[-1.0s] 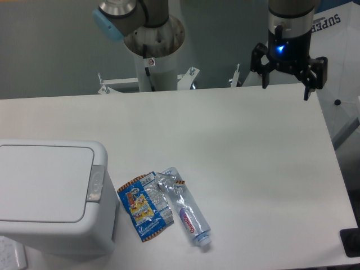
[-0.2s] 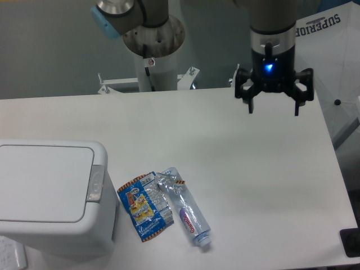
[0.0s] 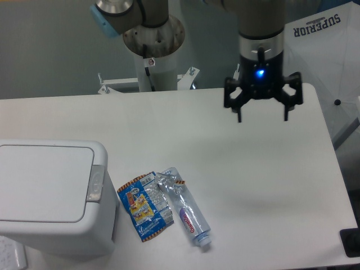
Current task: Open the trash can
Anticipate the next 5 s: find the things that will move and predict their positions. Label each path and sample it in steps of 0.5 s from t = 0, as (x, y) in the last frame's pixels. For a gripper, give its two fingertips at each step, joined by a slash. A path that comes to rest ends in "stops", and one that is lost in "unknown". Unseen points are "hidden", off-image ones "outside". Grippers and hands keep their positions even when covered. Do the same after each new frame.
gripper: (282, 119)/(240, 121) (241, 130)/(200, 135) (199, 153)/(156, 157) (178, 163)/(135, 167) (163, 171)/(120, 174) (154, 175)/(110, 177) (149, 178)/(105, 181) (148, 179)/(104, 181) stops

